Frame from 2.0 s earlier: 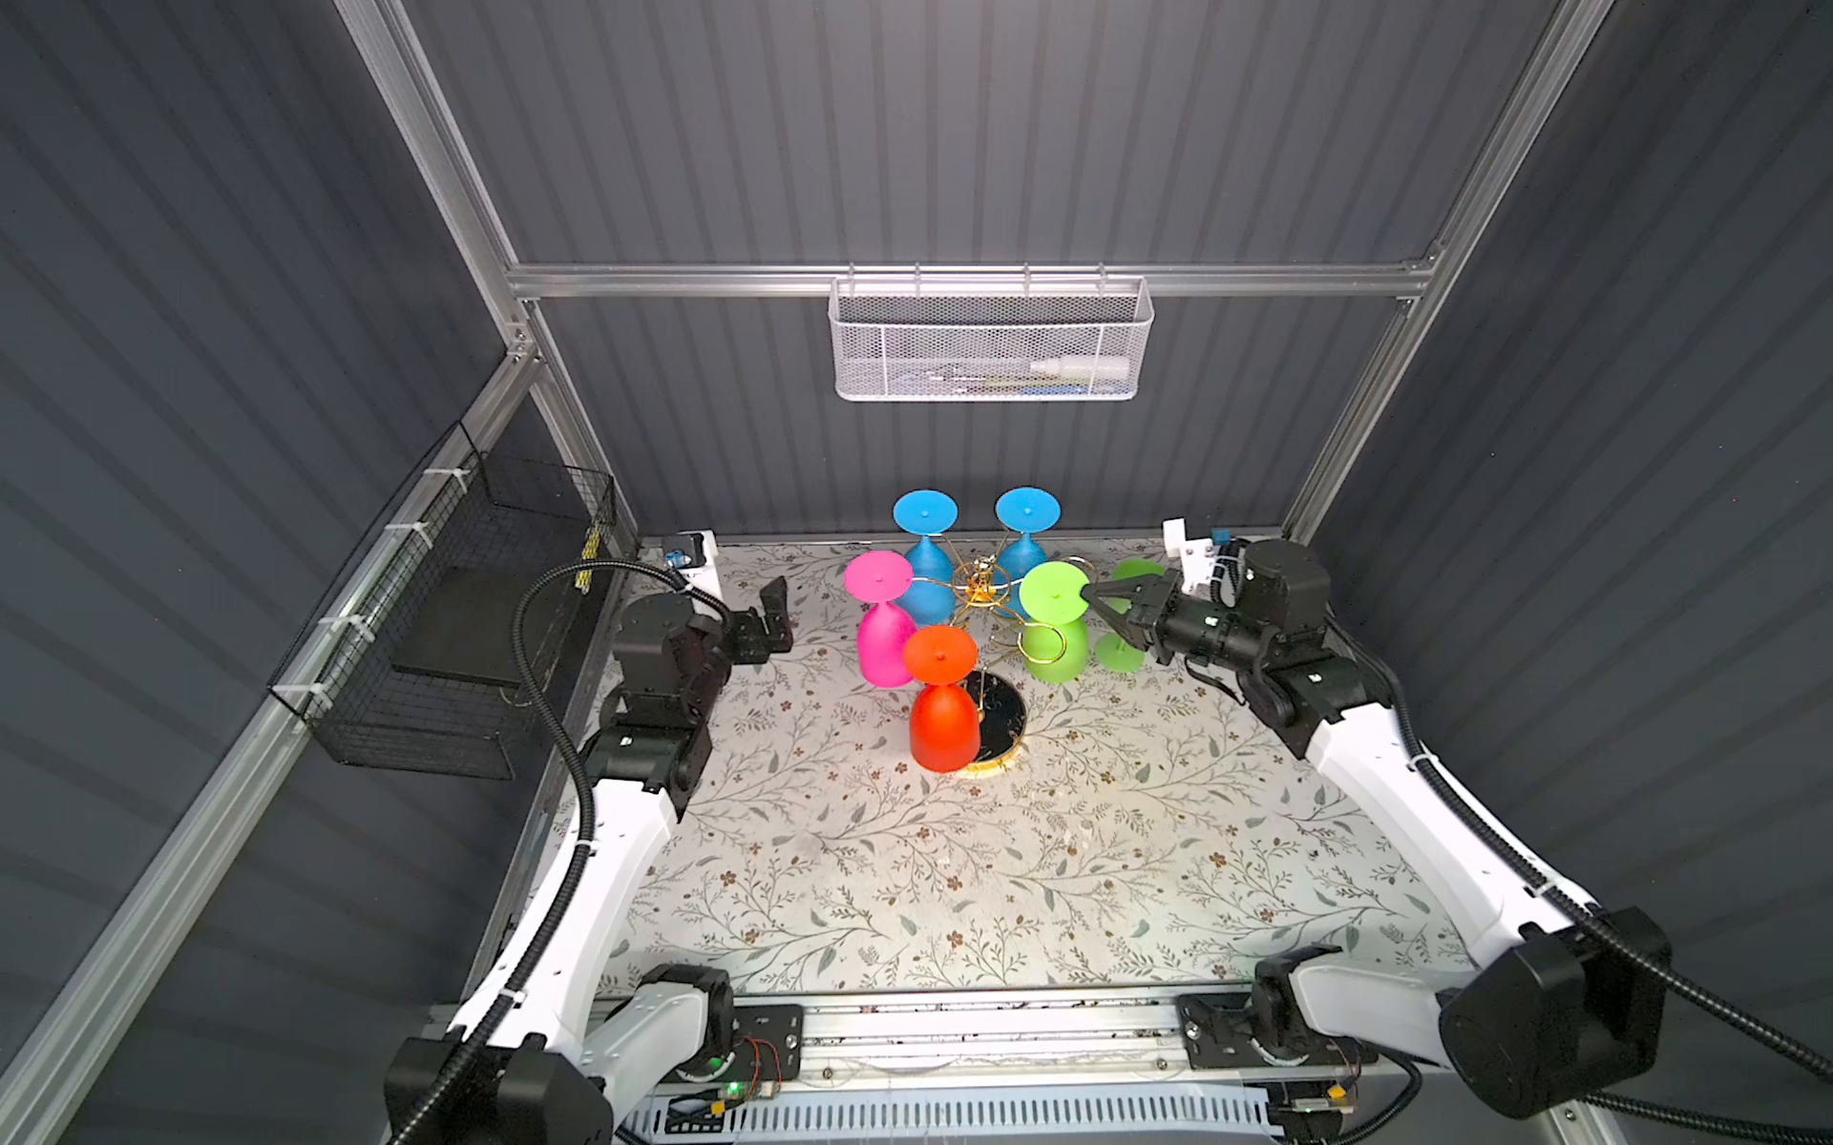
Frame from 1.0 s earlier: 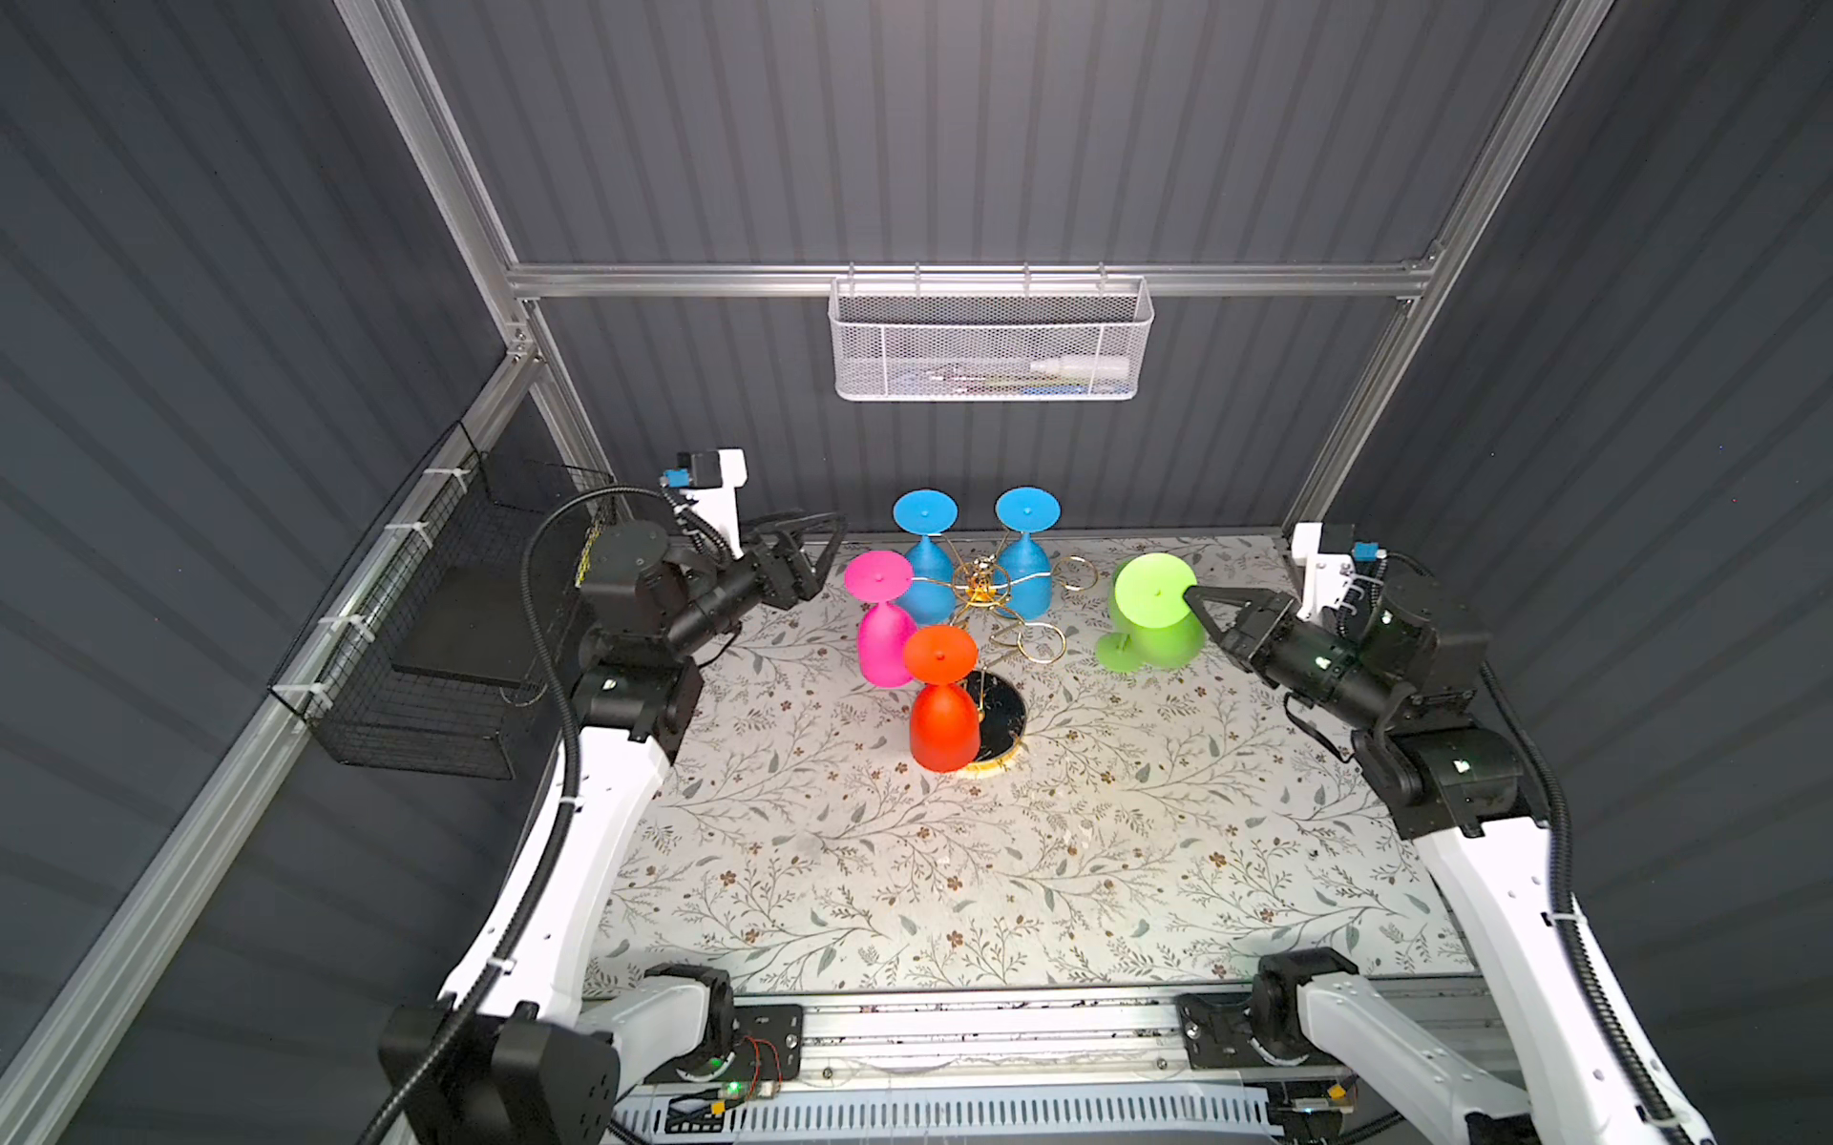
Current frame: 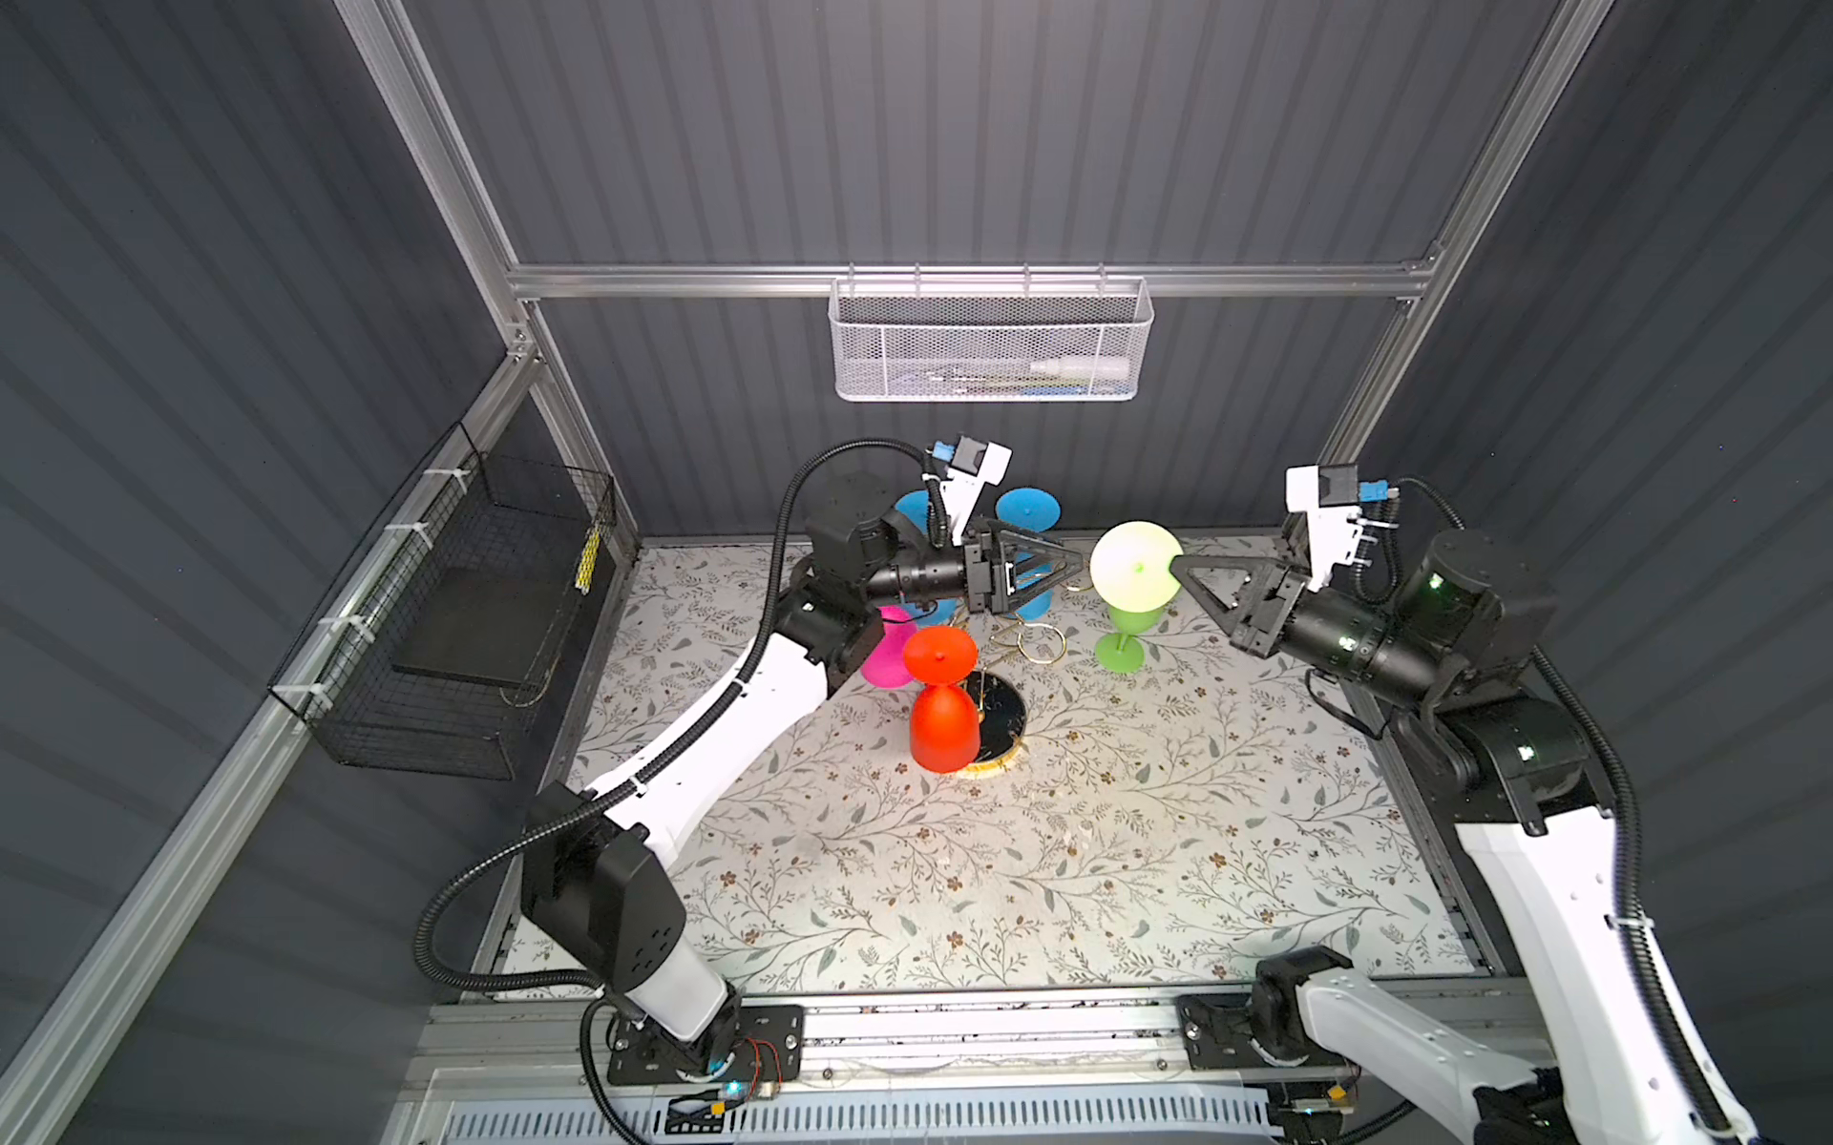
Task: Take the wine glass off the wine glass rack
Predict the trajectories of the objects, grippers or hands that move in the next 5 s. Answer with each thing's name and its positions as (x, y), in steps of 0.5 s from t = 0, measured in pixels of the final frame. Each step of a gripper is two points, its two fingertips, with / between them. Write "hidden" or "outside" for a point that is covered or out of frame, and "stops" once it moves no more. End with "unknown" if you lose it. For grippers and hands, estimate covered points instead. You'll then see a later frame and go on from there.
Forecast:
robot's left gripper: (1062, 546)/(1079, 561) (1096, 550)/(1104, 565) (1123, 569)/(1125, 577) (1125, 563)/(1126, 564) (1130, 541)/(1130, 541) (1128, 549)/(1129, 549) (1129, 547)/(1130, 547) (1131, 549)/(1131, 548) (1131, 545)/(1132, 544) (1128, 541)/(1129, 540) (1104, 533)/(1115, 524)
robot's right gripper: (1173, 565)/(1173, 565) (1164, 566)/(1165, 566) (1161, 562)/(1162, 562) (1165, 558)/(1169, 556) (1182, 618)/(1235, 594) (1148, 610)/(1218, 560) (1117, 599)/(1182, 545) (1102, 576)/(1164, 522) (1102, 573)/(1159, 524) (1103, 576)/(1154, 531) (1115, 588)/(1164, 548)

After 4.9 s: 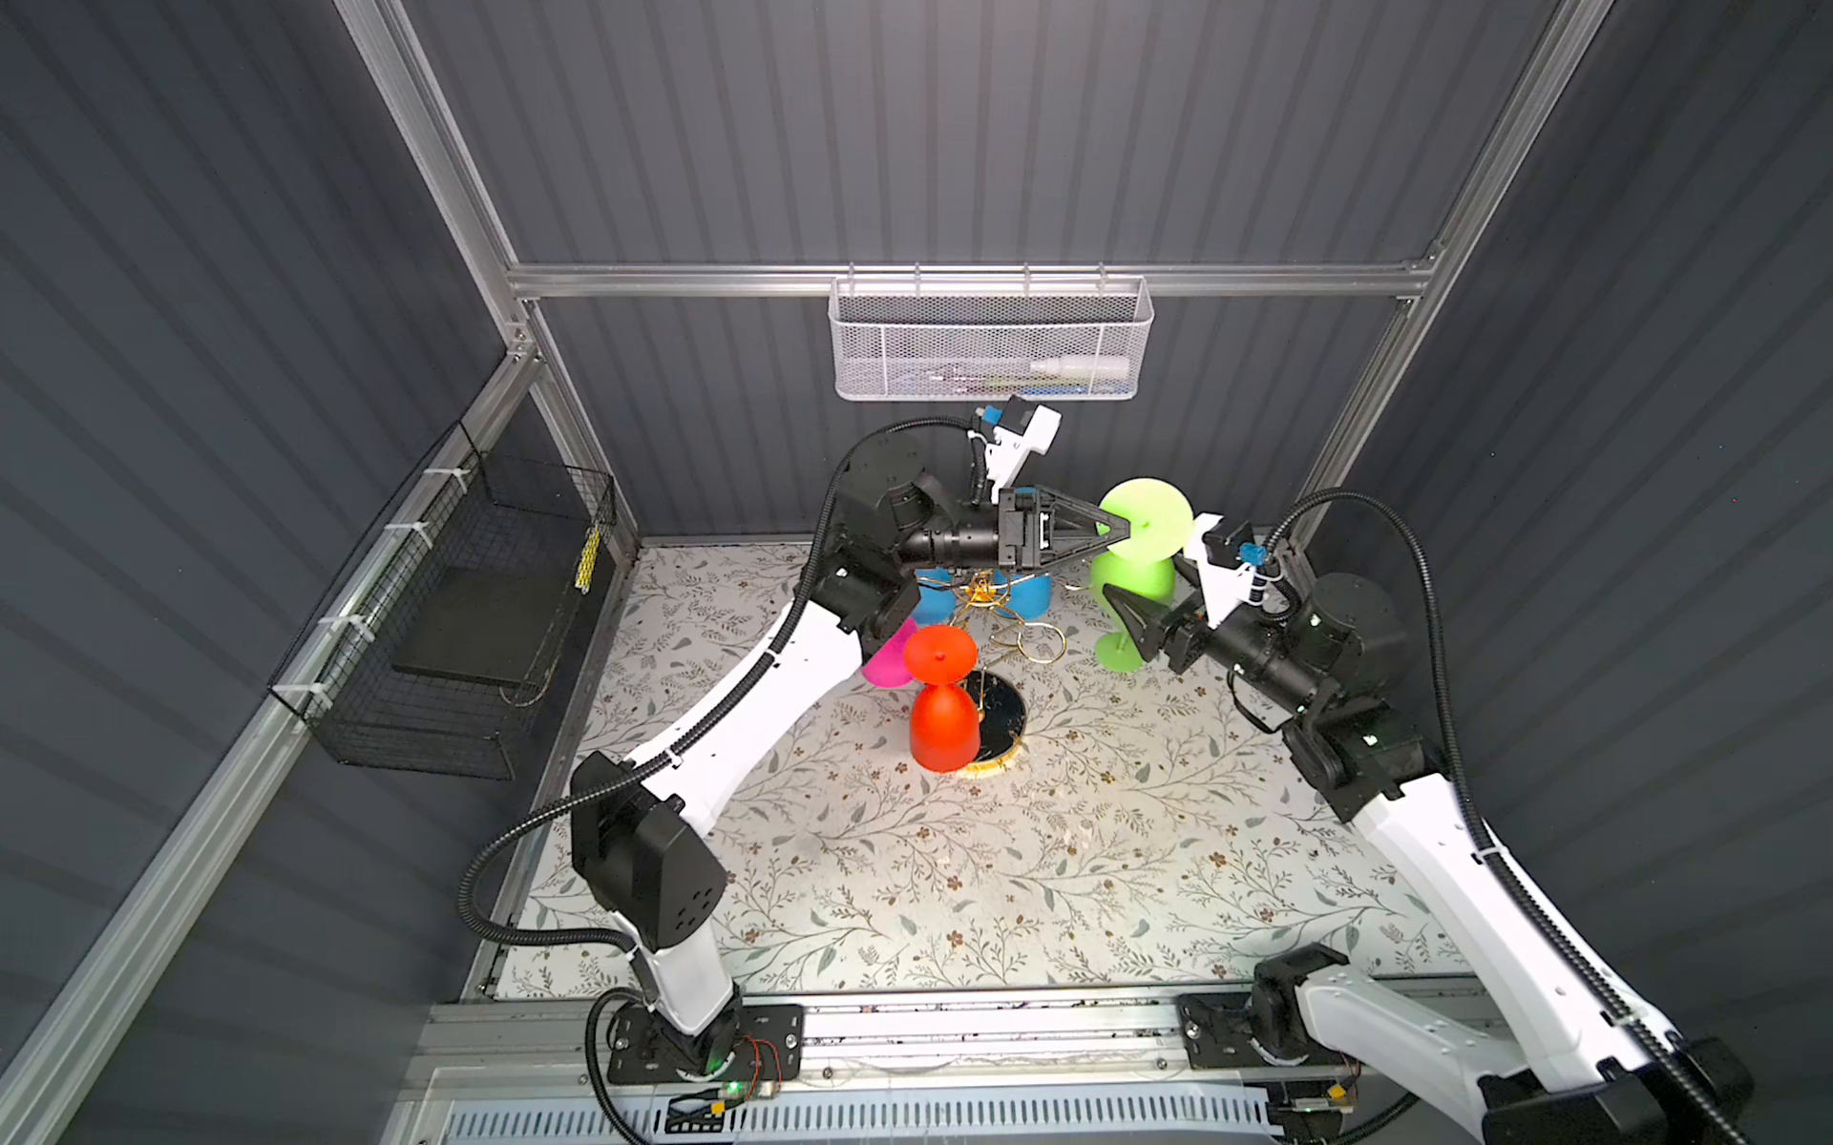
green wine glass: (1137, 550) (1180, 552) (1170, 617) (1157, 634) (1150, 638) (1143, 641) (1141, 641) (1141, 639) (1150, 621) (1130, 580) (1106, 551)
robot's left gripper: (1113, 535)/(1123, 527) (1031, 493)/(1062, 503) (1023, 476)/(1057, 528) (1060, 496)/(1076, 556) (1091, 522)/(1099, 578) (1110, 537)/(1115, 582) (1115, 542)/(1118, 571) (1113, 548)/(1114, 554) (1082, 545)/(1084, 549) (1013, 520)/(1016, 522) (1005, 539)/(1008, 541)
robot's right gripper: (1109, 587)/(1157, 545) (1148, 596)/(1199, 564) (1147, 643)/(1196, 621) (1129, 657)/(1176, 639) (1123, 658)/(1168, 641) (1115, 661)/(1159, 643) (1114, 662)/(1158, 645) (1113, 658)/(1156, 642) (1138, 634)/(1186, 616) (1202, 627)/(1238, 615) (1178, 603)/(1201, 602)

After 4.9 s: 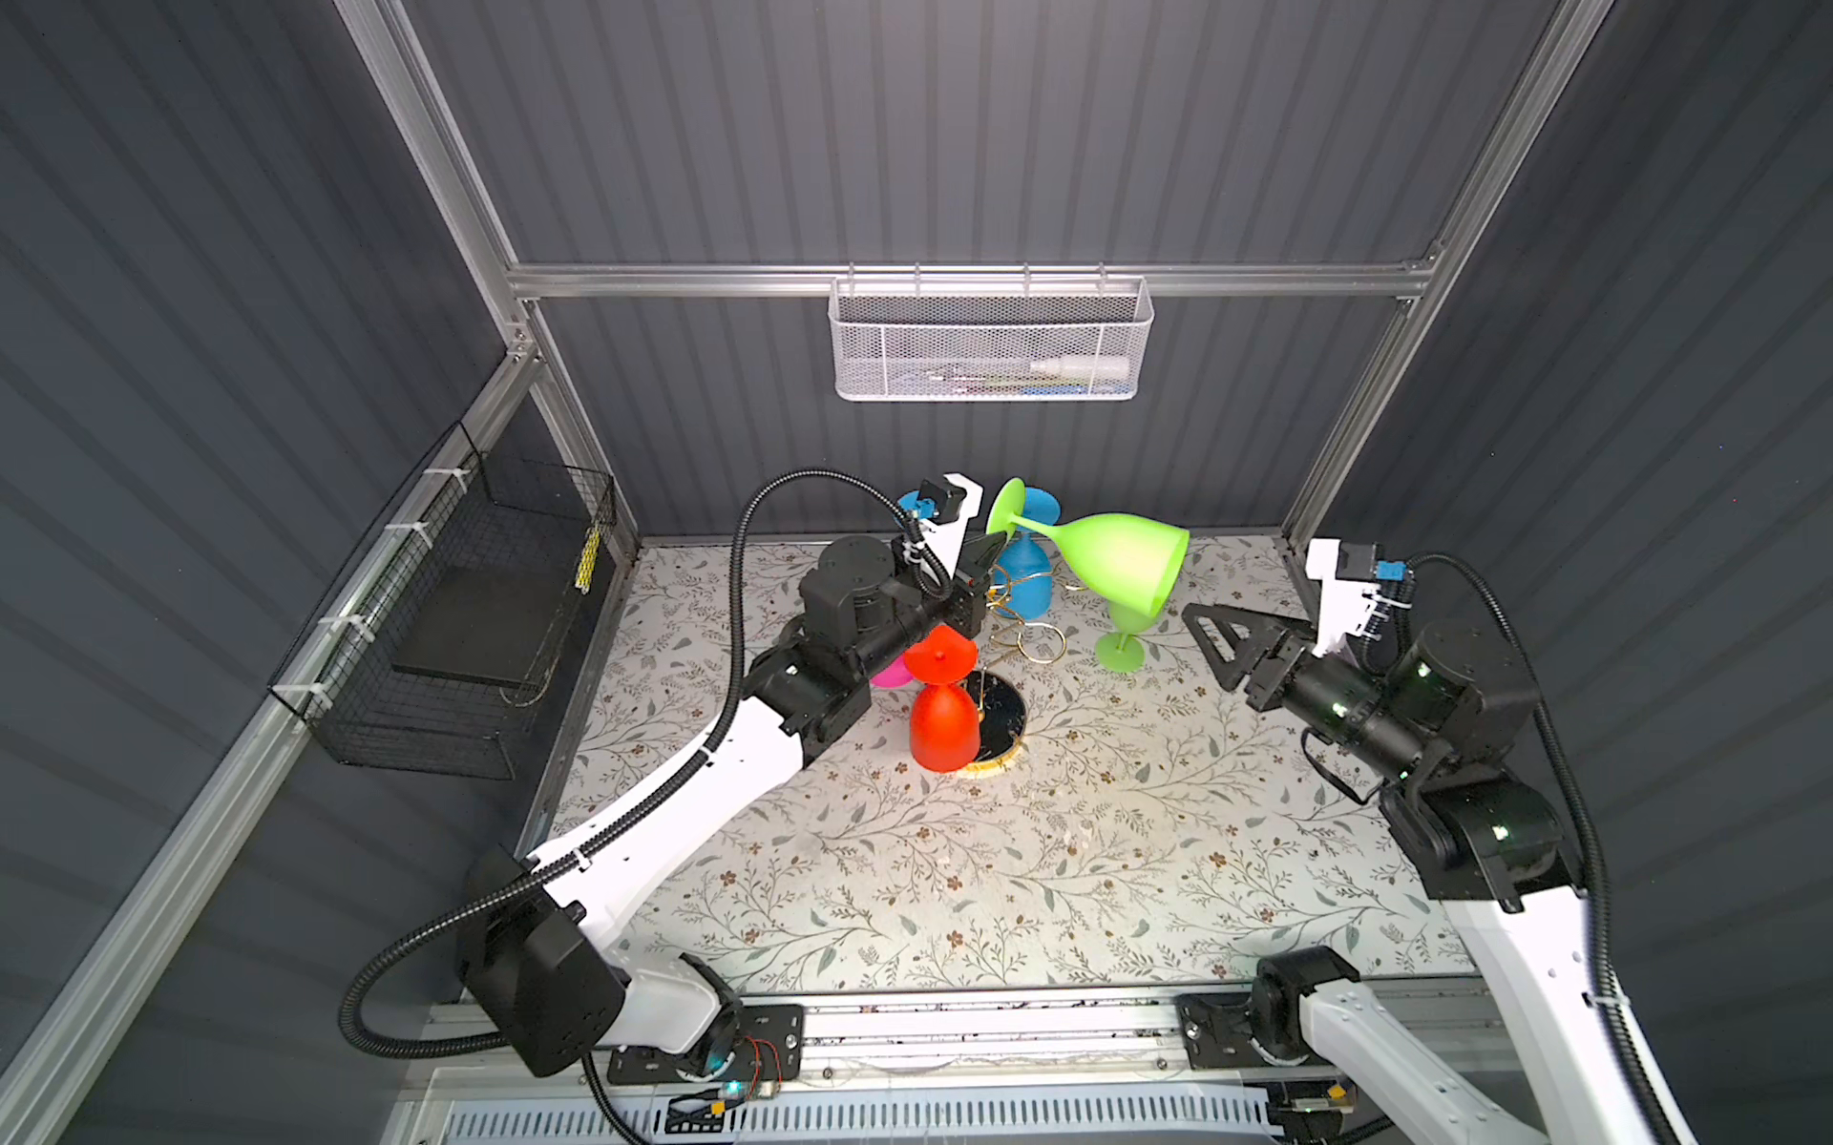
green wine glass: (1105, 550) (1110, 558) (1164, 574) (1253, 595) (1269, 609) (1240, 616) (1224, 620) (1210, 623) stops
robot's left gripper: (1004, 536)/(1006, 538) (1013, 548)/(1015, 550) (941, 527)/(1008, 559) (749, 526)/(842, 535) (687, 566)/(768, 558) stops
robot's right gripper: (1185, 611)/(1211, 609) (1163, 579)/(1166, 580) (1205, 564)/(1205, 564) (1341, 596)/(1342, 596) (1310, 613)/(1311, 613) (1277, 606)/(1278, 606) (1261, 602)/(1261, 602) (1244, 605)/(1265, 607) (1226, 534)/(1268, 547) (1104, 508)/(1127, 523) (1060, 497)/(1073, 510)

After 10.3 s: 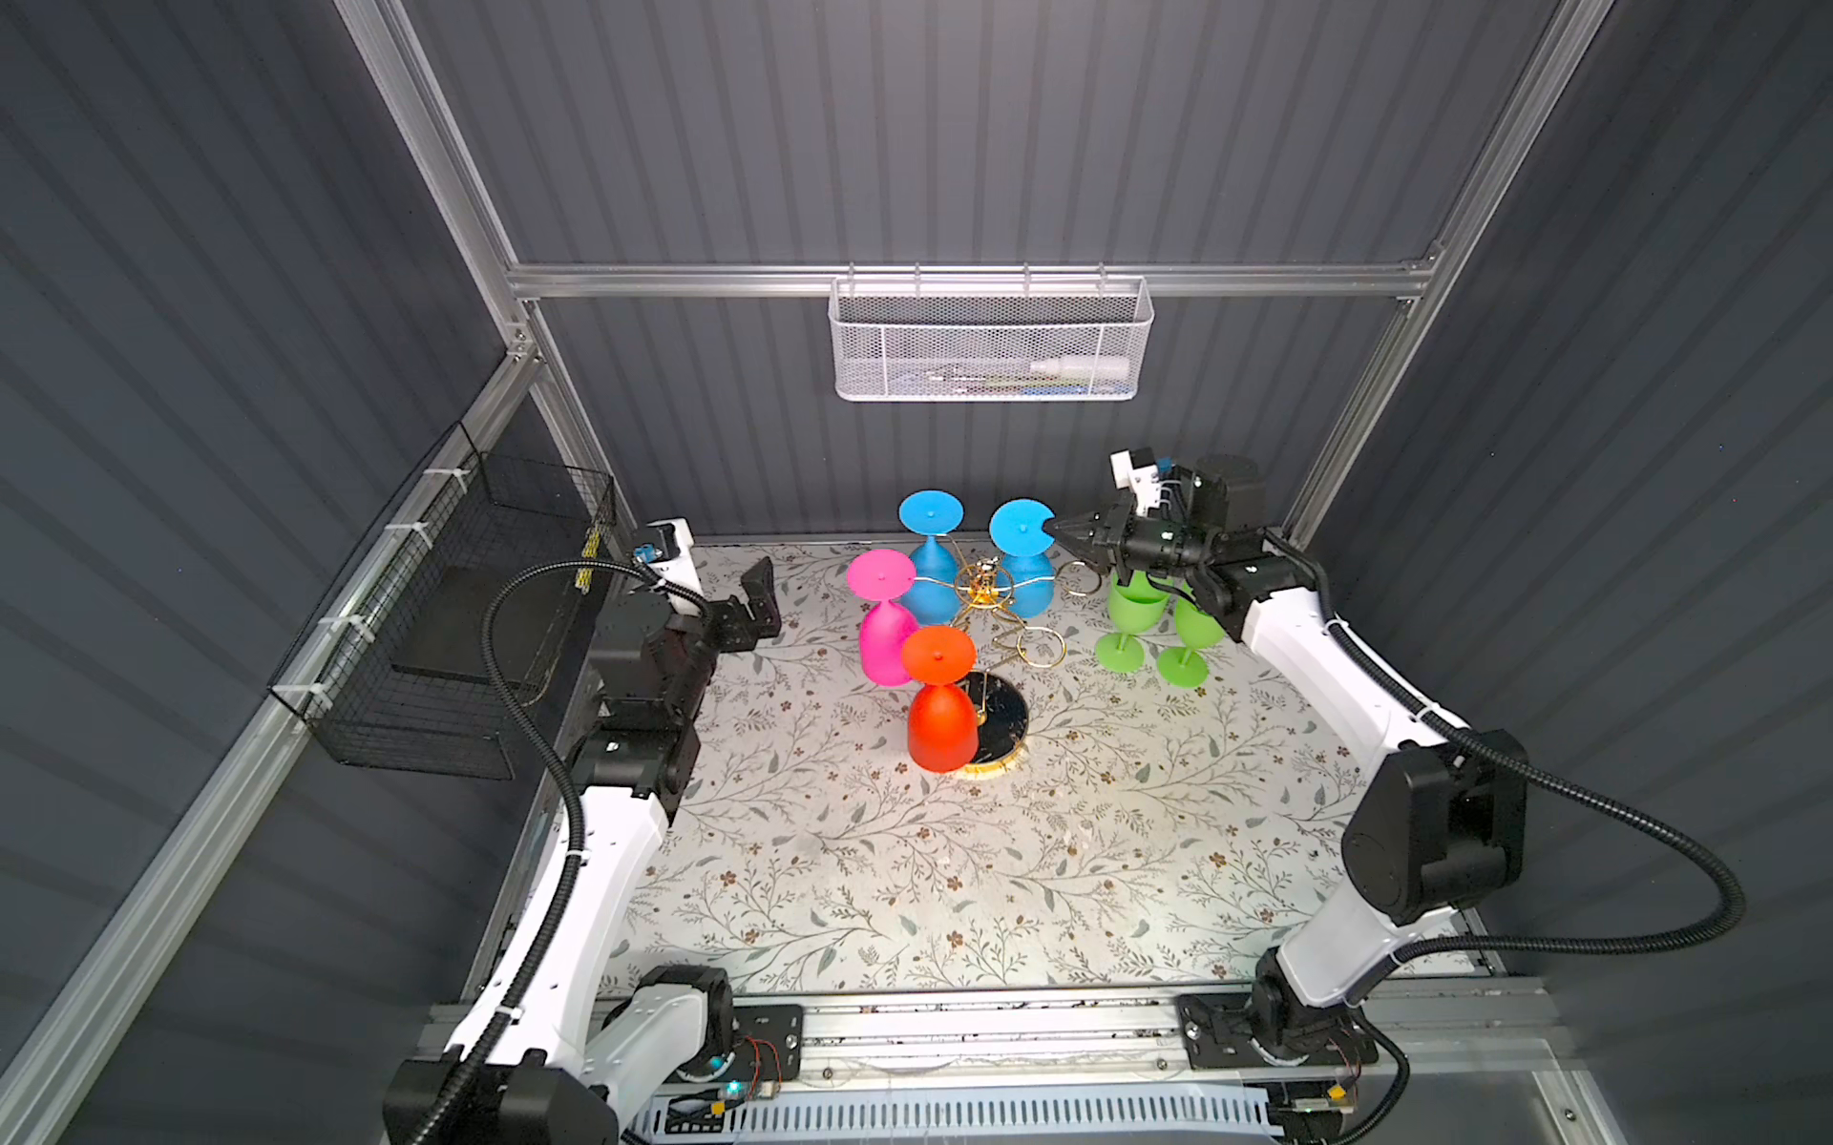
blue wine glass: (1025, 564) (1031, 567) (1041, 567) (1082, 552) (1143, 512) (1127, 496) (1085, 516) (1066, 516) stops
robot's left gripper: (686, 570)/(767, 563) (686, 570)/(767, 563) (686, 570)/(767, 563) (688, 571)/(767, 562) (800, 496)/(846, 502) (993, 508)/(1025, 529) (1037, 506)/(1056, 525) (1053, 523)/(1061, 534) (1057, 525)/(1057, 526) (1039, 504)/(1039, 504) (1038, 501)/(1038, 501)
robot's right gripper: (1047, 525)/(1047, 525) (1052, 527)/(1052, 528) (1063, 529)/(1064, 529) (1106, 516)/(1106, 517) (1169, 496)/(1169, 496) (1155, 500)/(1156, 500) (1107, 519)/(1107, 519) (1087, 521)/(1088, 521) (1086, 518)/(1093, 514) (1126, 568)/(1178, 528) (1088, 574)/(1149, 515)

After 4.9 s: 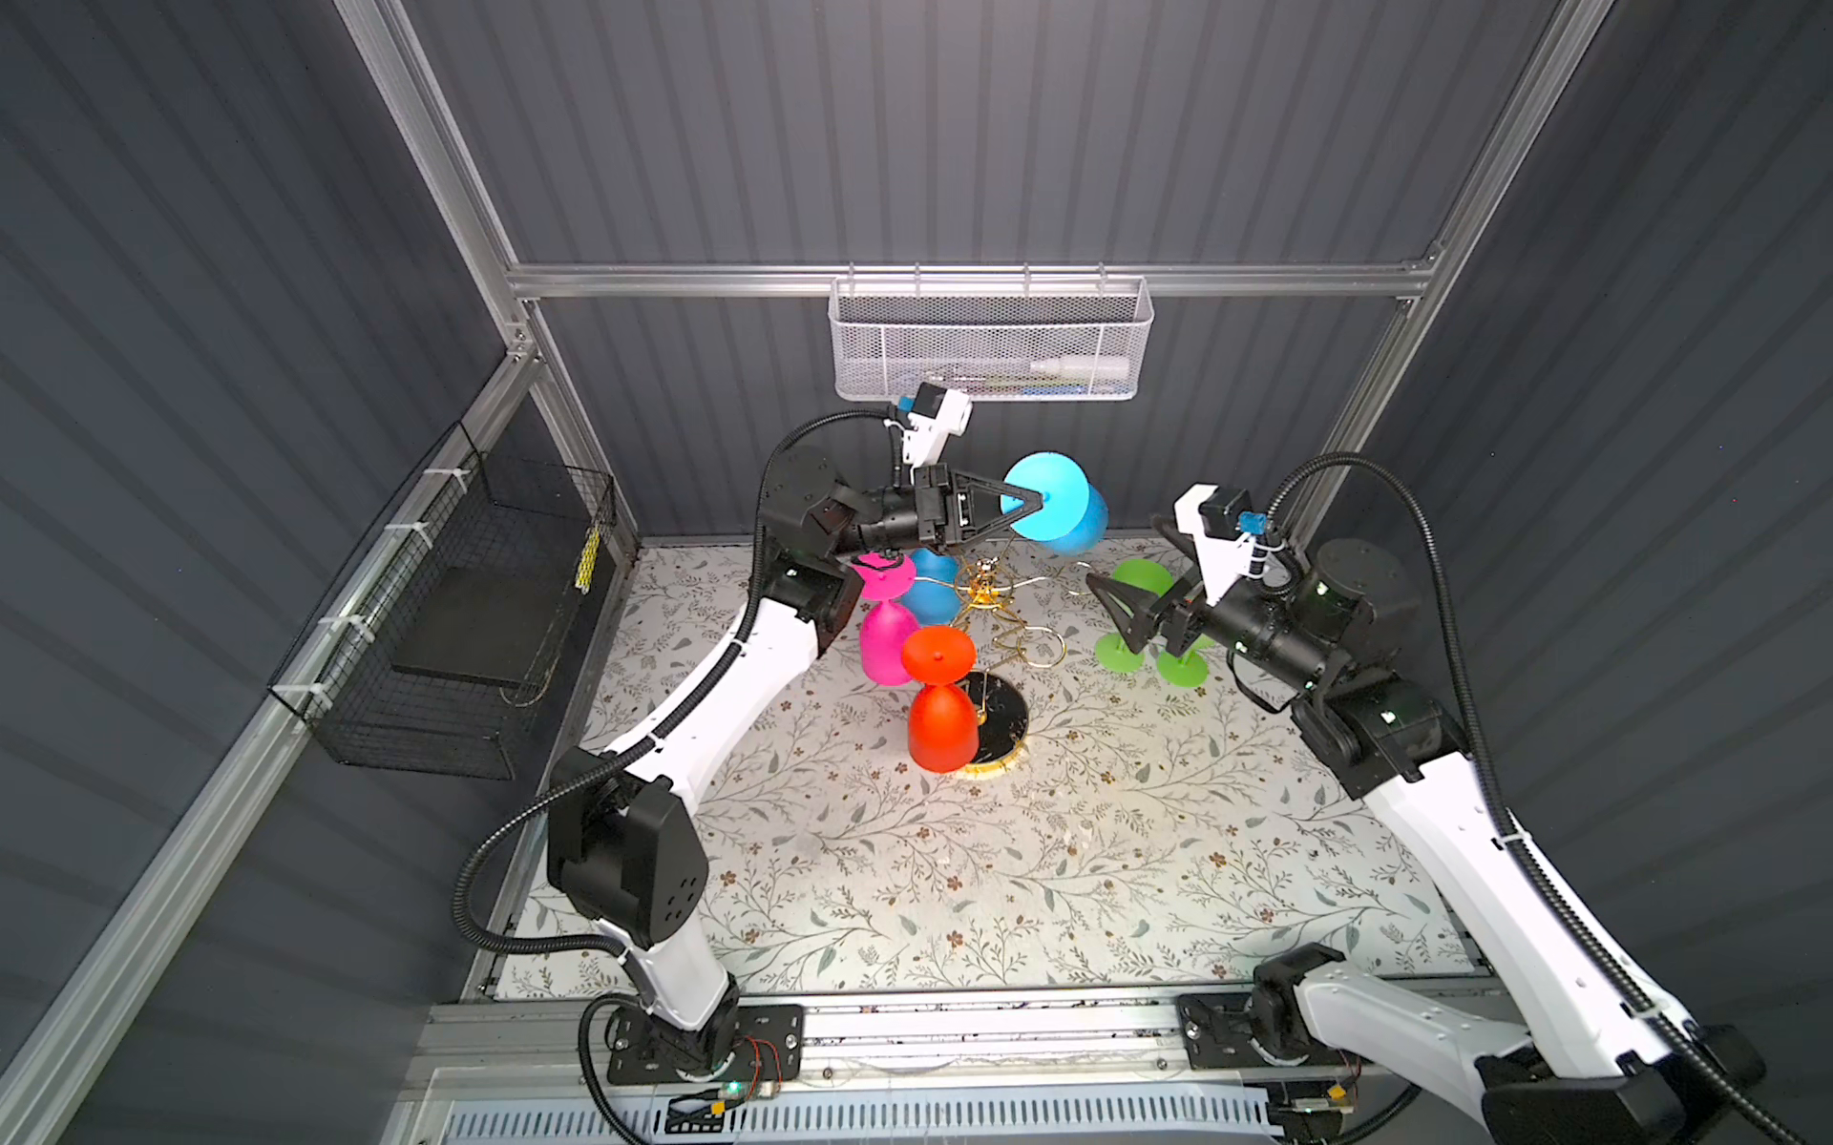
blue wine glass: (1063, 510) (1066, 515) (1066, 516) (1066, 519) (1071, 529) (1111, 544) (1114, 587) (1103, 595) (1098, 599) stops
robot's left gripper: (1037, 501)/(1037, 500) (1039, 506)/(1039, 505) (1040, 509)/(1040, 508) (1041, 507)/(1041, 506) (1046, 513)/(1037, 496) (996, 473)/(1018, 476) (996, 479)/(1028, 529) (1007, 471)/(1034, 528) (1024, 490)/(1042, 541) (1034, 495)/(1048, 542) (1045, 523)/(1048, 534)
robot's right gripper: (1091, 577)/(1152, 519) (1064, 564)/(1121, 504) (1039, 553)/(1093, 489) (1039, 551)/(1084, 497) (1044, 561)/(1086, 509) (1086, 577)/(1134, 537) (1089, 612)/(1133, 579) (1079, 620)/(1119, 589) (1075, 623)/(1114, 593) (1068, 628)/(1107, 600) (1067, 633)/(1105, 605)

